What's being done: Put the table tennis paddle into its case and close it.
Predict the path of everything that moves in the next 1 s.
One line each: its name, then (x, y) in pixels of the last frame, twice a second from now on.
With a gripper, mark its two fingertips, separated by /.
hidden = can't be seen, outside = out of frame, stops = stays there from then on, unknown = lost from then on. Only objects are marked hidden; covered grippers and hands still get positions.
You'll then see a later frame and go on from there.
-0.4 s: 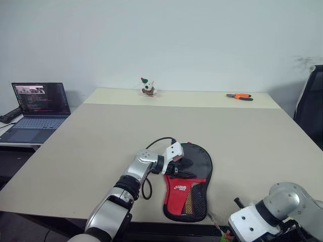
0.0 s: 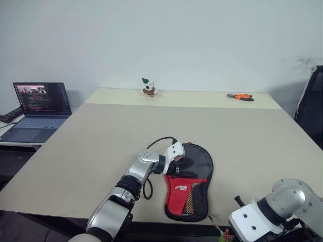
green plush zipper charm: (226, 237) (192, 234) (195, 232)
left gripper: (194, 163)/(198, 175) (193, 163)/(196, 175) (163, 153)/(168, 165)
right gripper: outside (219, 176)/(225, 199) (220, 136)/(215, 149)

